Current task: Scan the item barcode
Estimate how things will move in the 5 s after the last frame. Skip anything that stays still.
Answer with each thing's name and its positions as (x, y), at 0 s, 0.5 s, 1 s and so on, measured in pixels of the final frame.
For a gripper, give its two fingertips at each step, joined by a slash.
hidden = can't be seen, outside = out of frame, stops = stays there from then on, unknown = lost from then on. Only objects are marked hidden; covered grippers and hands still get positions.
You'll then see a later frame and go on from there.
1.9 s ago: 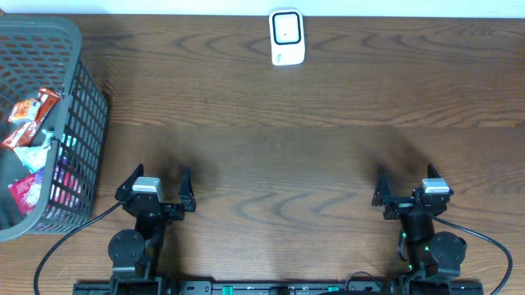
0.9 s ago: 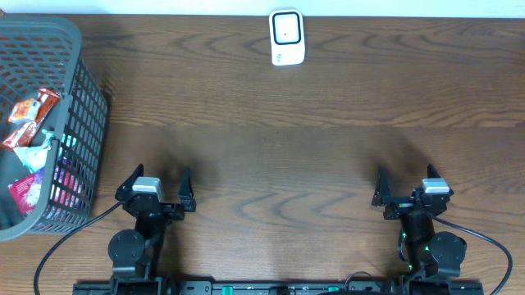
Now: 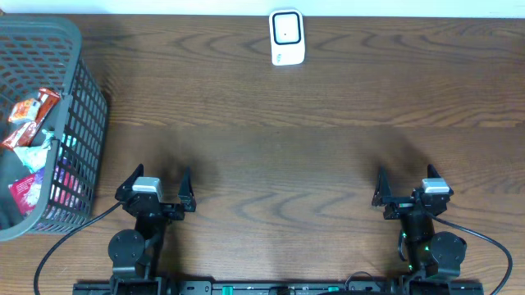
left gripper: (141, 164)/(188, 167) (141, 164)/(188, 167) (141, 164)/(188, 167) (141, 164)/(188, 167) (154, 157)/(202, 175) (132, 130)/(192, 154) (65, 85)/(144, 91) outside outside (4, 154)/(21, 149) (19, 170)/(45, 161)

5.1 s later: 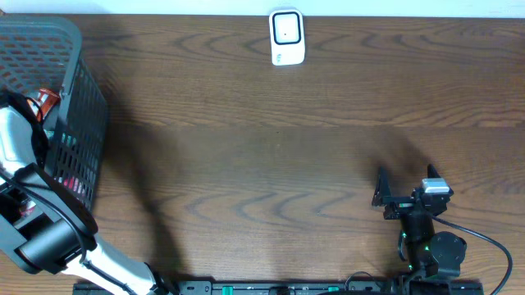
pink and purple packet: (43, 189) (48, 189) (48, 189) (48, 189) (39, 165) (39, 89) (178, 73) (244, 79) (262, 100) (281, 120) (288, 129)
left gripper: (23, 174)/(51, 164) (28, 177)/(54, 169) (30, 178)/(53, 171) (32, 178)/(51, 173) (25, 154)/(43, 149) (29, 95)/(37, 88) (172, 79)/(182, 72) (211, 62)/(222, 60) (179, 45)/(193, 52) (148, 27)/(164, 43) (90, 59)/(109, 65)

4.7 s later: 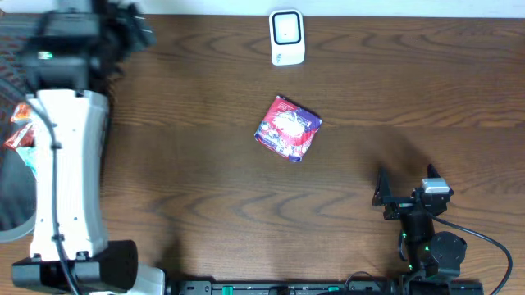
pink and purple packet: (288, 129) (288, 129) (288, 129) (288, 129) (288, 129) (288, 129) (288, 129) (288, 129) (298, 129) (316, 130) (320, 130)
teal packet: (41, 153) (41, 153) (41, 153) (41, 153) (44, 147) (24, 93) (72, 80) (179, 113) (255, 137) (276, 146) (281, 151)
left gripper: (135, 20)/(153, 39) (60, 85)/(80, 82) (19, 126)/(41, 113) (30, 134)/(54, 123) (37, 136)/(56, 129) (16, 93)/(23, 85) (66, 81)/(72, 74) (177, 108)/(187, 105) (254, 128)/(267, 129) (279, 127)/(298, 128) (268, 121)/(299, 121)

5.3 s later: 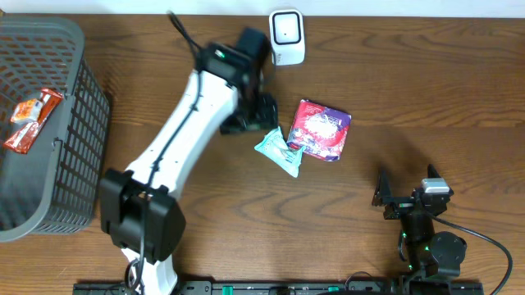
pink and purple packet: (320, 130) (320, 130) (323, 127) (329, 120) (333, 116) stops
teal packet: (281, 151) (281, 151) (282, 146) (286, 133) (289, 125) stops
red-orange snack bar: (34, 120) (34, 120) (34, 120) (34, 120) (34, 120) (34, 120) (34, 120) (32, 117) (27, 109) (22, 102) (19, 63)
left gripper: (233, 131)/(269, 128) (256, 150)/(280, 146) (264, 145)/(283, 142) (253, 106)/(271, 103) (217, 86)/(235, 85) (145, 97)/(164, 97) (72, 108)/(92, 109) (27, 112)/(46, 114) (21, 106)/(39, 109) (16, 100)/(31, 104) (12, 64)/(24, 64)

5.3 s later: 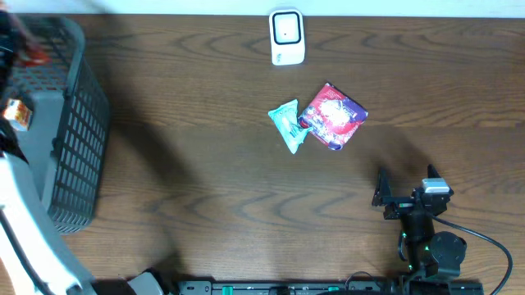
red-orange snack bar: (18, 34) (179, 74) (250, 113) (273, 130) stops
small orange and white pack: (17, 115) (17, 115) (17, 115) (17, 115) (17, 115) (17, 115) hidden hidden hidden (38, 2) (186, 74)
left gripper: (10, 38)/(20, 34) (175, 83)/(185, 77) (245, 124)/(260, 120) (235, 107)/(251, 103) (153, 37)/(174, 34) outside (10, 113)/(34, 113) (9, 112)/(31, 115) (3, 92)/(16, 91) (21, 23)/(33, 20) (176, 80)/(185, 68)

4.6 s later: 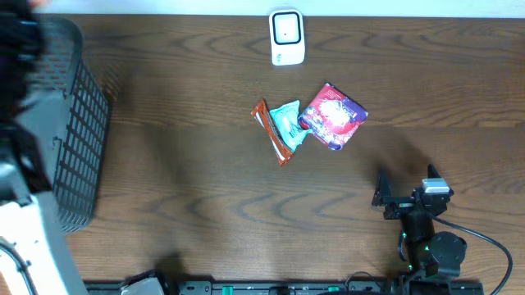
pink and purple packet: (333, 116) (333, 116) (333, 116) (333, 116) (333, 116) (333, 116) (333, 116) (333, 116) (341, 113) (355, 109) (367, 106)
small orange and white pack: (38, 2) (223, 93) (250, 143) (246, 142) (242, 140) stops
left gripper: (26, 8)/(39, 5) (213, 98)/(221, 84) (240, 141)/(258, 133) (204, 131)/(218, 123) (168, 121)/(179, 114) (167, 122)/(177, 115) stops
right gripper: (381, 167)/(431, 164) (381, 167)/(431, 164) (381, 167)/(431, 164) (375, 169)/(422, 163) (368, 171)/(413, 162) (375, 156)/(395, 140) (382, 141)/(378, 118) (362, 127)/(354, 113) (356, 118)/(350, 109) (364, 113)/(361, 101) (371, 109)/(370, 95)

